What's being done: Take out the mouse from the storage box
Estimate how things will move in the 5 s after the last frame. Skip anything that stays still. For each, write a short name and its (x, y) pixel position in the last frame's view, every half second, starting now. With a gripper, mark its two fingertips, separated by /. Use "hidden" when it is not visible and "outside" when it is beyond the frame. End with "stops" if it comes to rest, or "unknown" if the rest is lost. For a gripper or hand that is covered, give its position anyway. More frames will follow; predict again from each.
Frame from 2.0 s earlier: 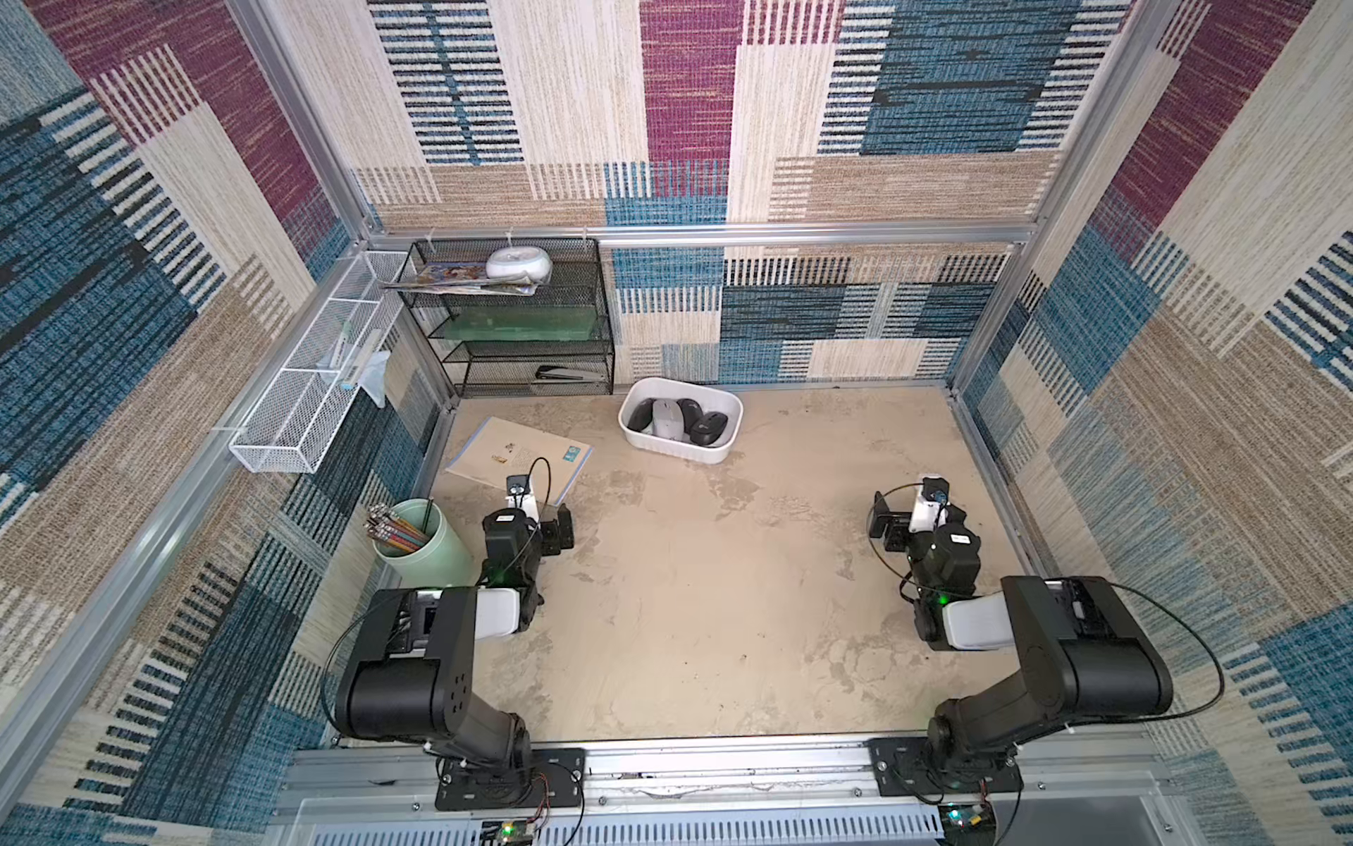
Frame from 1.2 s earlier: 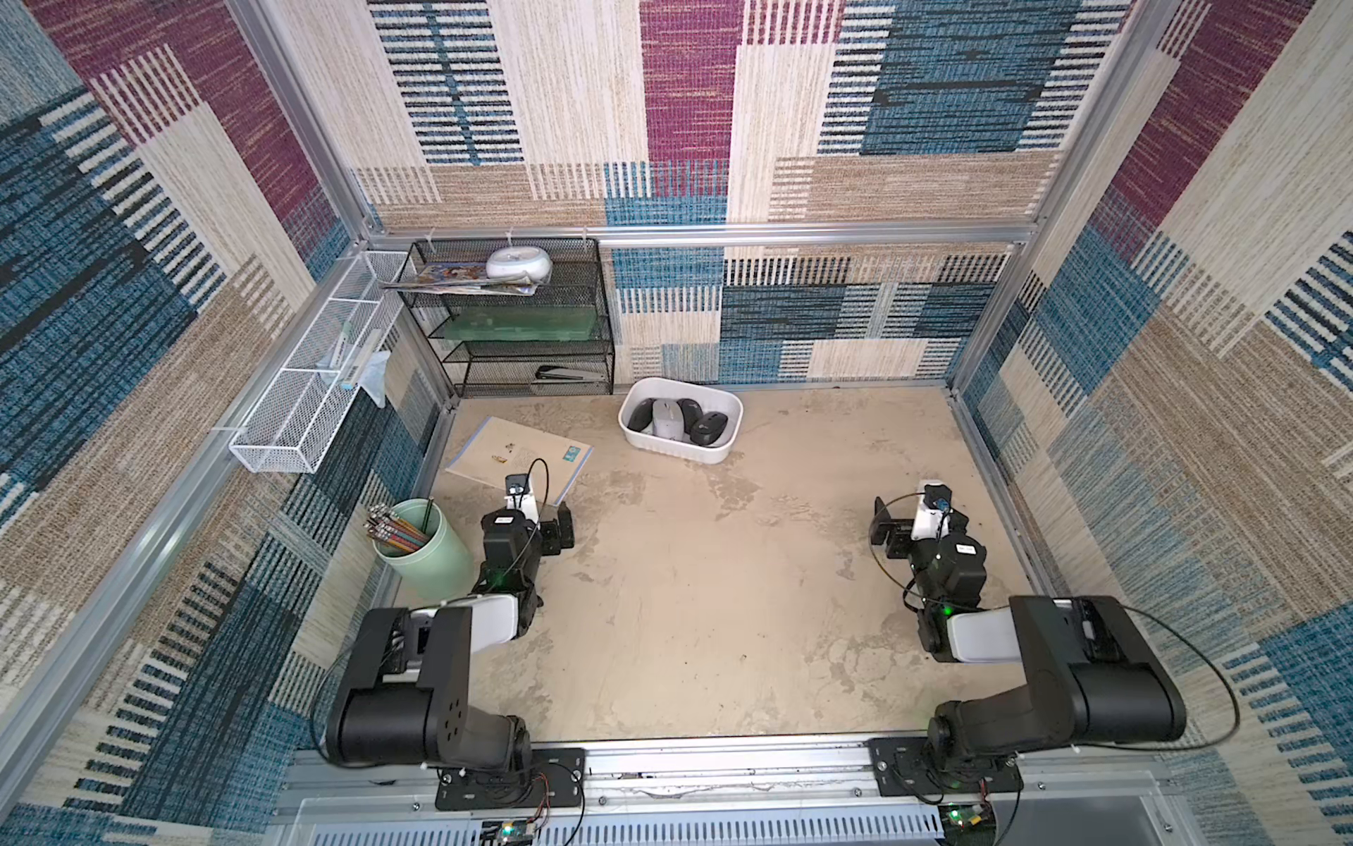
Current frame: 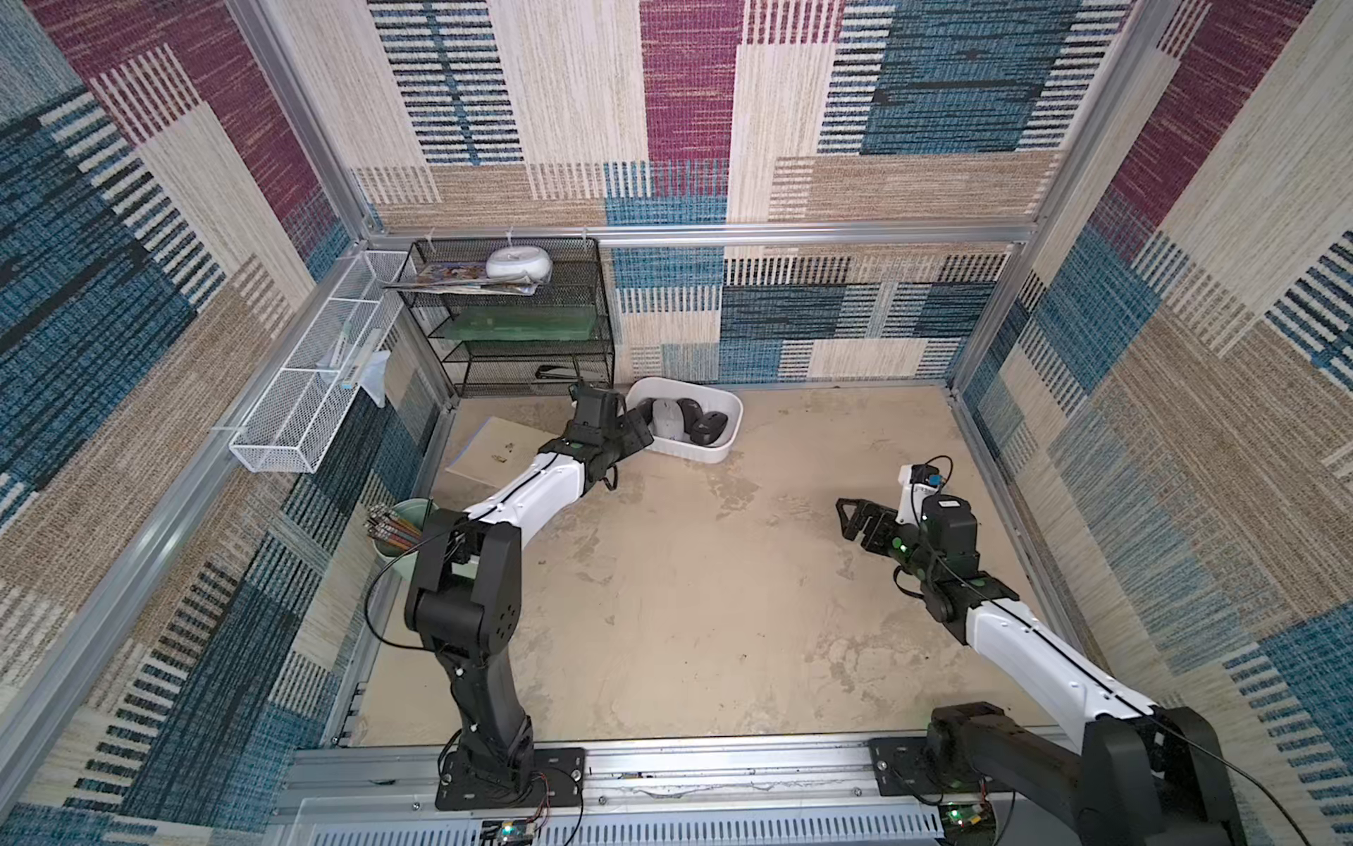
white storage box: (681, 419) (681, 419) (681, 419) (692, 433) (705, 457) (714, 512) (712, 546) (708, 546) (711, 546) (723, 554) (723, 554)
wide black mouse: (708, 427) (708, 427) (708, 427) (717, 446) (726, 472) (737, 530) (740, 567) (738, 567) (741, 566) (759, 556) (759, 556)
grey mouse: (668, 419) (668, 419) (668, 419) (675, 433) (684, 457) (691, 513) (691, 550) (691, 550) (693, 551) (715, 569) (715, 569)
dark charcoal mouse: (689, 412) (689, 412) (689, 412) (698, 428) (709, 453) (719, 505) (719, 539) stops
slim black mouse: (643, 415) (643, 415) (643, 415) (651, 426) (663, 444) (669, 497) (666, 531) (664, 531) (666, 535) (672, 560) (672, 560)
robot's left gripper: (604, 446)/(643, 425) (614, 437)/(639, 420) (619, 430)/(635, 417) (628, 432)/(631, 429) (640, 457)/(645, 455) (641, 523)/(645, 520) (626, 565)/(651, 545) (624, 528)/(661, 508) (648, 542)/(683, 528) (656, 572)/(695, 559) (622, 560)/(667, 550)
robot's right gripper: (840, 501)/(882, 514) (836, 503)/(880, 514) (833, 506)/(877, 515) (833, 504)/(878, 513) (832, 503)/(877, 513) (798, 518)/(841, 525) (775, 532)/(818, 537) (751, 558)/(792, 563) (732, 562)/(773, 567) (740, 548)/(787, 553) (748, 534)/(794, 531)

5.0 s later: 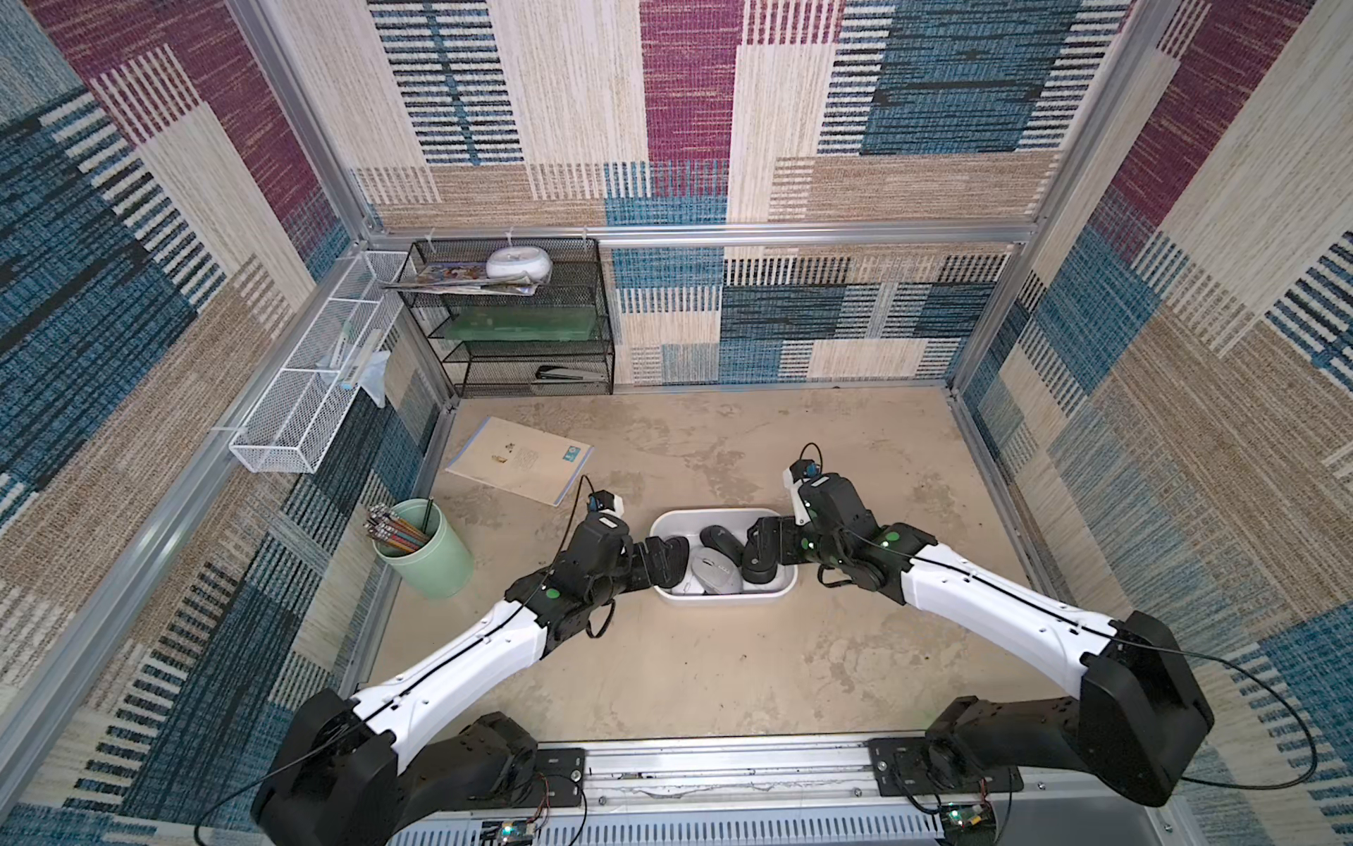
wide black mouse: (759, 556) (759, 556) (759, 556) (759, 556) (760, 552) (770, 542) (813, 556) (829, 583) (825, 595) stops
robot's left gripper: (624, 559)/(669, 549) (594, 568)/(643, 560) (587, 574)/(637, 567) (587, 574)/(637, 568) (589, 572)/(639, 566) (594, 568)/(644, 561) (604, 568)/(652, 561) (627, 565)/(674, 560) (660, 565)/(706, 563) (681, 570)/(723, 567) (687, 579)/(728, 575)
robot's right gripper: (748, 534)/(795, 530) (728, 556)/(774, 551) (734, 560)/(777, 555) (740, 566)/(777, 560) (741, 561)/(774, 556) (750, 537)/(786, 534) (803, 553)/(840, 553) (810, 590)/(844, 593) (808, 596)/(844, 602) (805, 575)/(852, 582) (802, 571)/(847, 577)

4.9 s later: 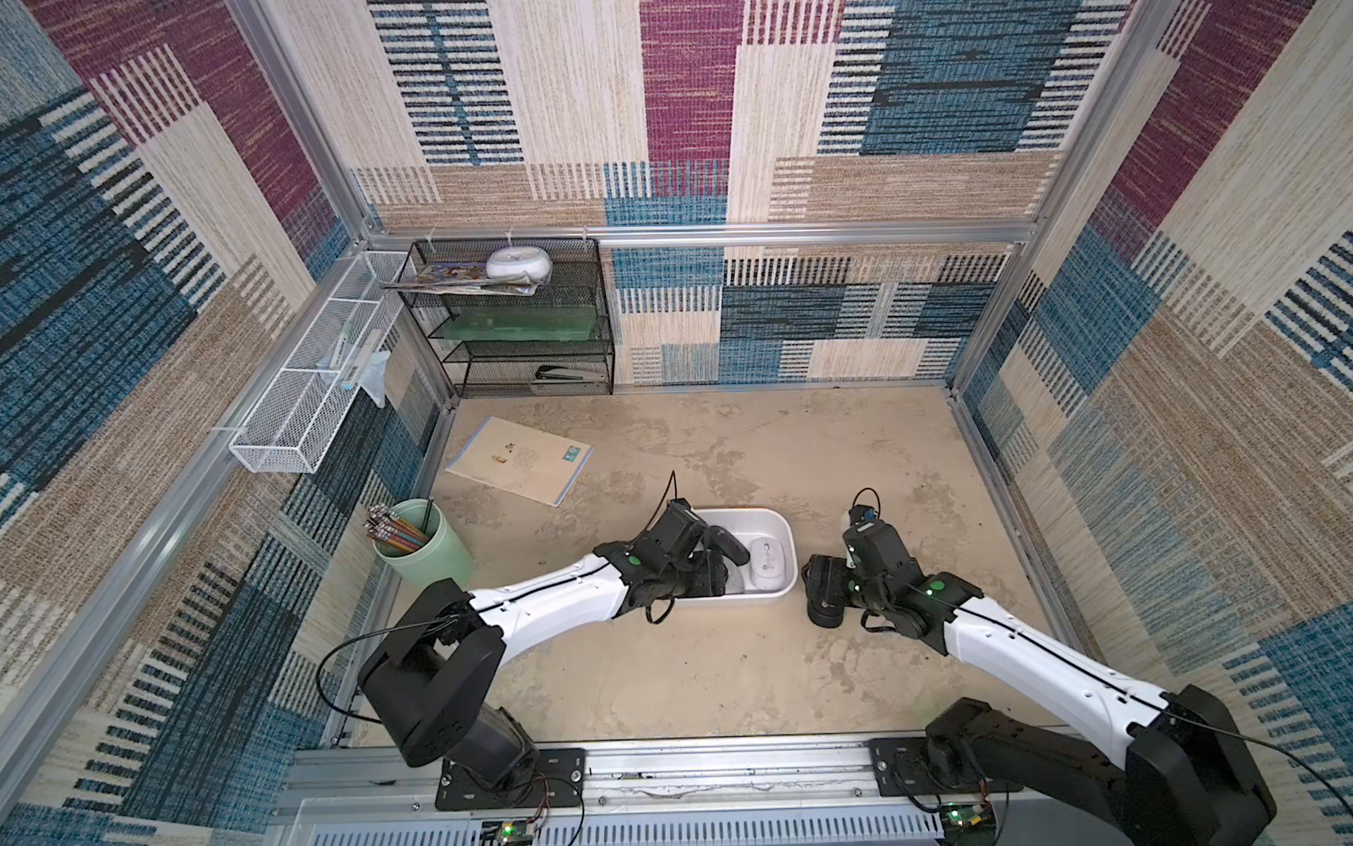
grey mouse: (717, 571) (717, 571) (717, 571) (718, 571) (726, 558) (660, 544) (619, 557) (608, 562) stops
robot's left gripper: (686, 579)/(727, 576) (707, 575)/(741, 571) (724, 572)/(754, 567) (735, 570)/(756, 565) (736, 552)/(757, 547) (665, 533)/(684, 524) (605, 556)/(621, 543) (612, 562)/(626, 547) (609, 570)/(630, 544) (575, 578)/(607, 544) (551, 570)/(592, 541)
robot's right gripper: (803, 571)/(850, 577) (799, 569)/(844, 574) (798, 568)/(843, 573) (798, 567)/(843, 572) (797, 562)/(843, 567) (794, 561)/(839, 566) (792, 560)/(836, 564) (790, 562)/(834, 565) (788, 560)/(833, 563) (788, 552)/(834, 553) (758, 551)/(805, 533)

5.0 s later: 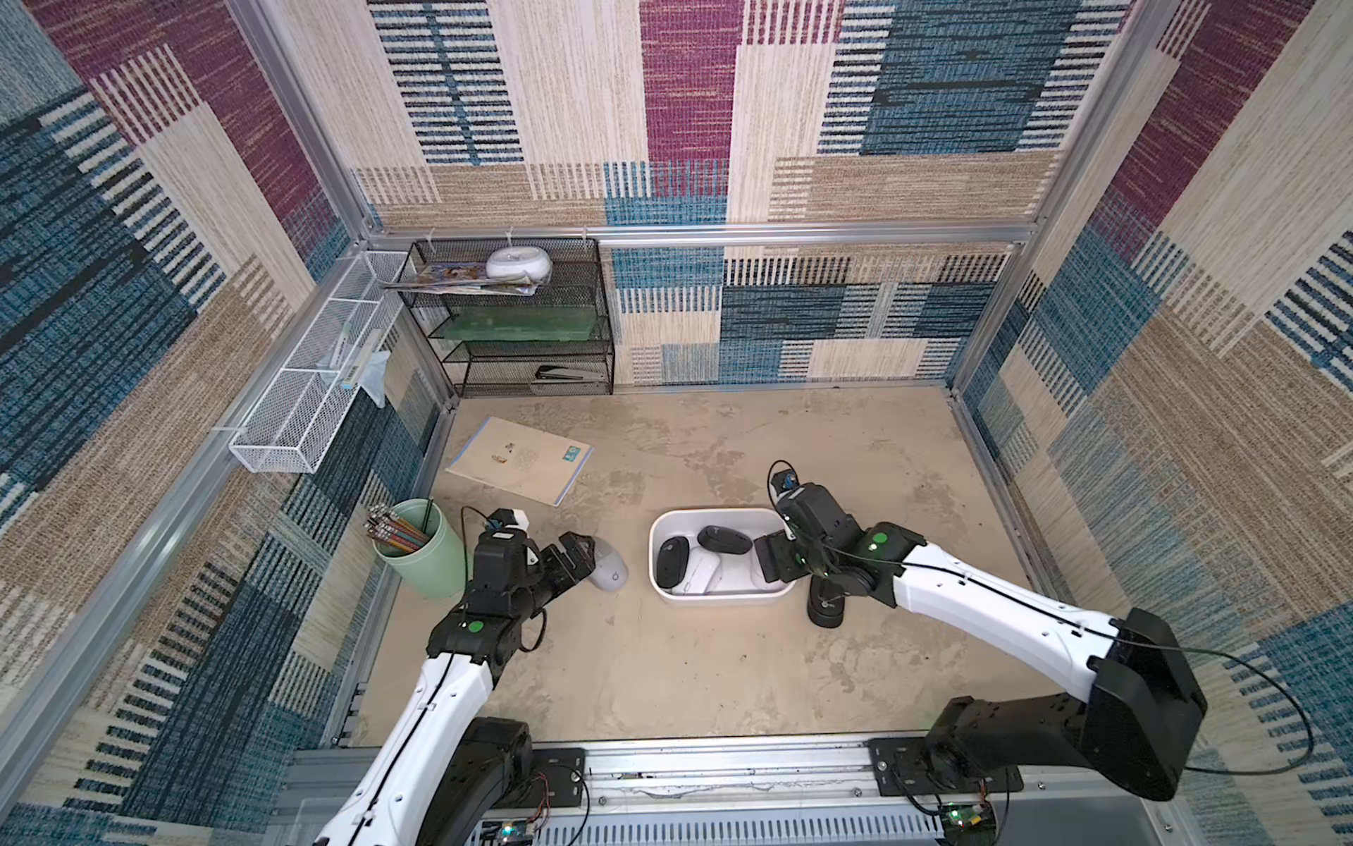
dark charcoal mouse: (723, 539) (723, 539) (724, 542) (726, 547) (728, 550) (735, 548) (756, 541) (783, 539) (810, 536) (827, 535) (827, 535)
robot's left gripper: (551, 570)/(592, 541) (560, 575)/(602, 551) (561, 578)/(603, 554) (561, 581)/(603, 556) (563, 583)/(605, 558) (565, 582)/(606, 557) (569, 571)/(610, 546) (581, 563)/(623, 542) stops
robot's right gripper: (758, 551)/(805, 533) (731, 570)/(769, 540) (722, 564)/(753, 531) (716, 563)/(738, 533) (718, 551)/(730, 536) (718, 543)/(730, 530) (756, 527)/(771, 518) (834, 525)/(852, 523) (839, 531)/(856, 530) (835, 538)/(858, 535) (816, 531)/(852, 528)

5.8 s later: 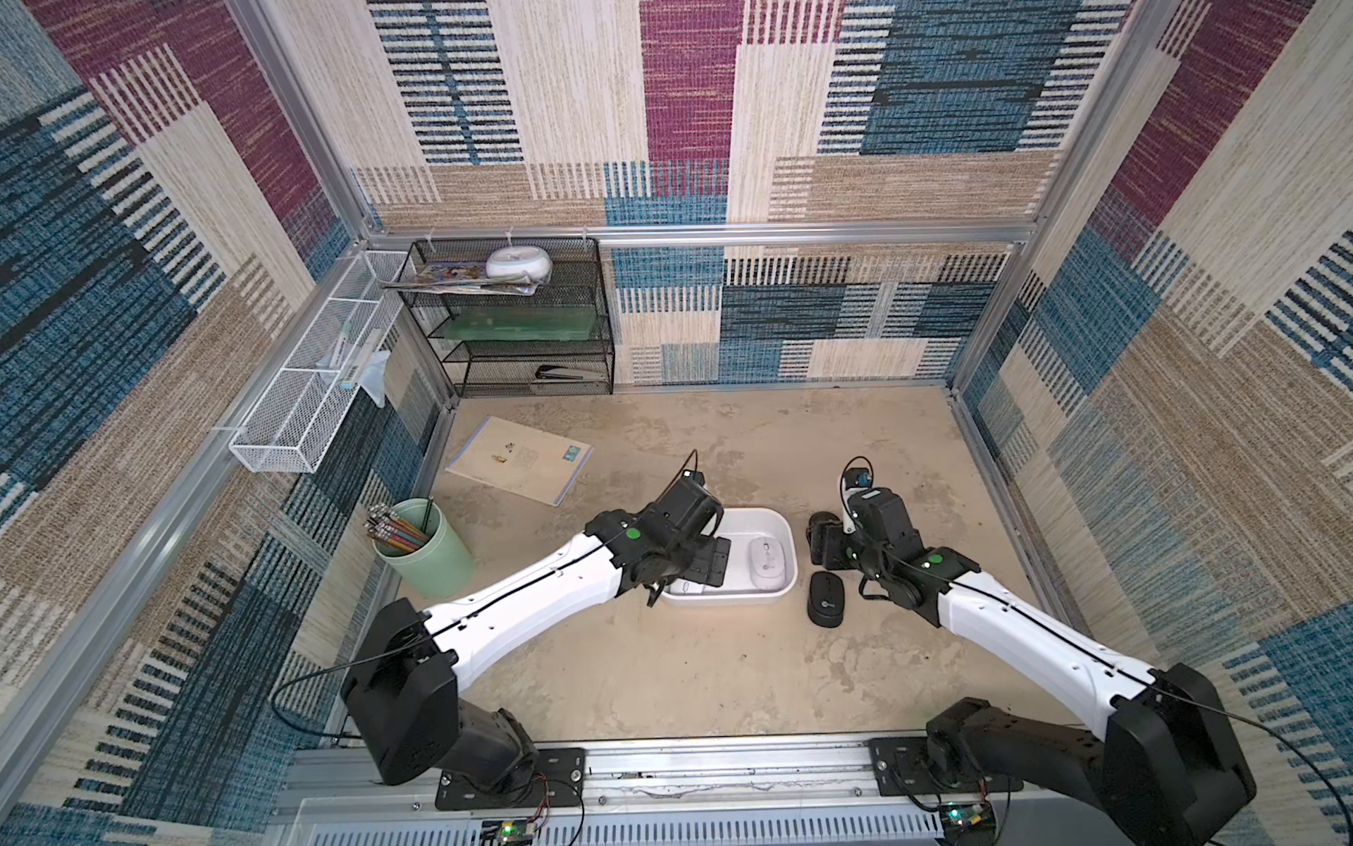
slim black mouse: hidden hidden (668, 558) (669, 558) (676, 557) (689, 552) hidden hidden (660, 656) stops
robot's left gripper: (667, 546)/(721, 558) (671, 552)/(713, 567) (662, 549)/(696, 560) (662, 552)/(682, 558) (670, 549)/(686, 554) (680, 542)/(696, 547) (650, 566)/(668, 573) (602, 624)/(621, 629) (620, 641)/(637, 647) (634, 635)/(666, 648) (649, 633)/(693, 651)
robot's right gripper: (808, 532)/(848, 531) (800, 535)/(839, 533) (797, 539)/(835, 537) (794, 542)/(832, 539) (790, 543)/(827, 539) (790, 542)/(827, 538) (790, 541)/(827, 537) (787, 538)/(823, 534) (786, 539)/(822, 535) (787, 538)/(823, 534) (774, 534)/(812, 530)

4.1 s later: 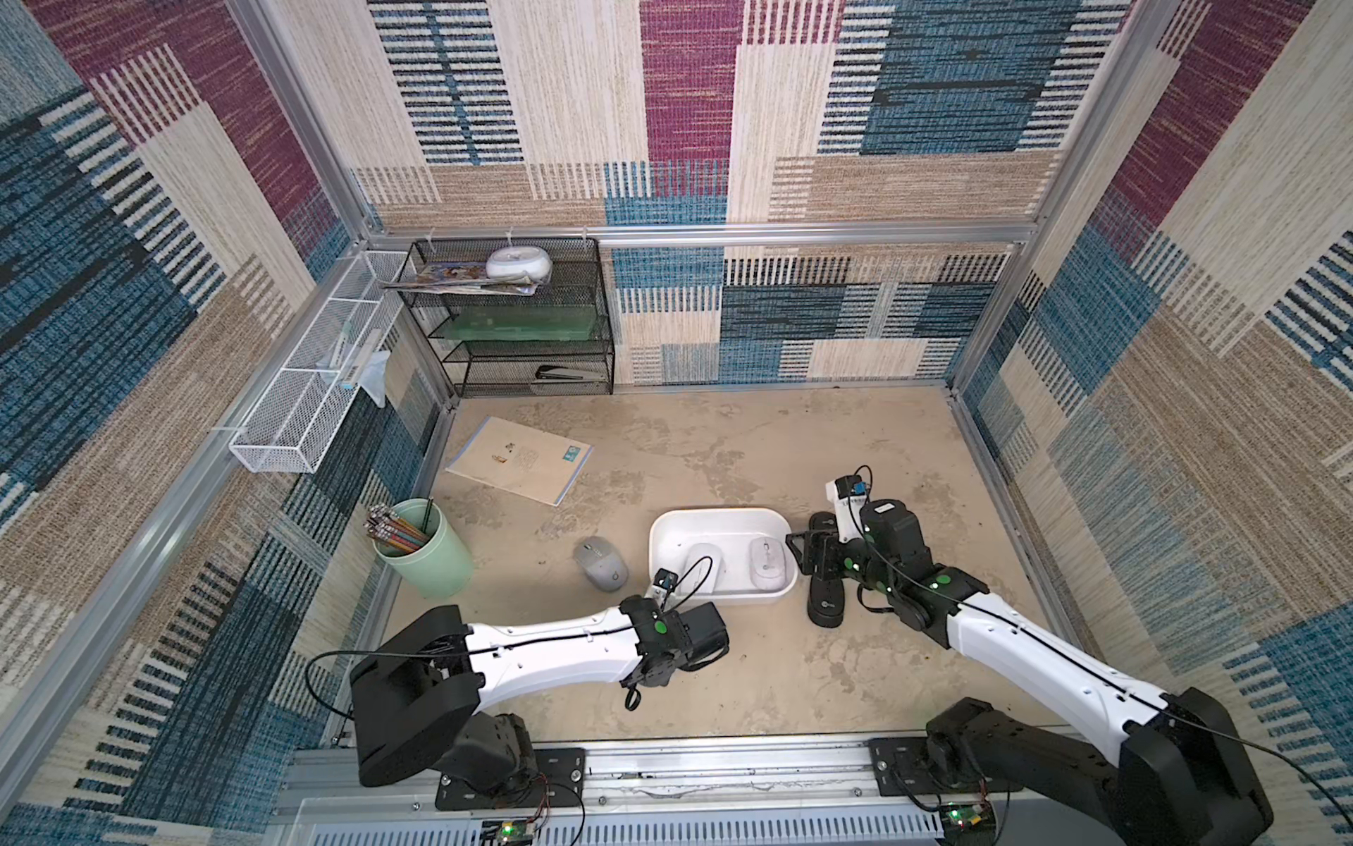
white mouse: (765, 560) (765, 560) (765, 560) hidden hidden hidden hidden hidden hidden hidden (778, 624)
robot's left gripper: (624, 642)/(641, 648) (637, 634)/(670, 648) (645, 625)/(693, 642) (586, 593)/(642, 593) (572, 592)/(630, 588) (572, 593)/(631, 589) (571, 593)/(630, 589) (570, 594)/(629, 590) (571, 596)/(630, 592) (573, 596)/(632, 593) (583, 590)/(642, 587)
robot's right gripper: (786, 538)/(822, 535) (787, 536)/(824, 532) (758, 536)/(797, 530) (726, 565)/(767, 558) (737, 571)/(775, 564) (737, 568)/(770, 562) (731, 563)/(772, 555) (729, 573)/(768, 564) (732, 570)/(763, 564) (738, 545)/(771, 539) (761, 611)/(794, 600)

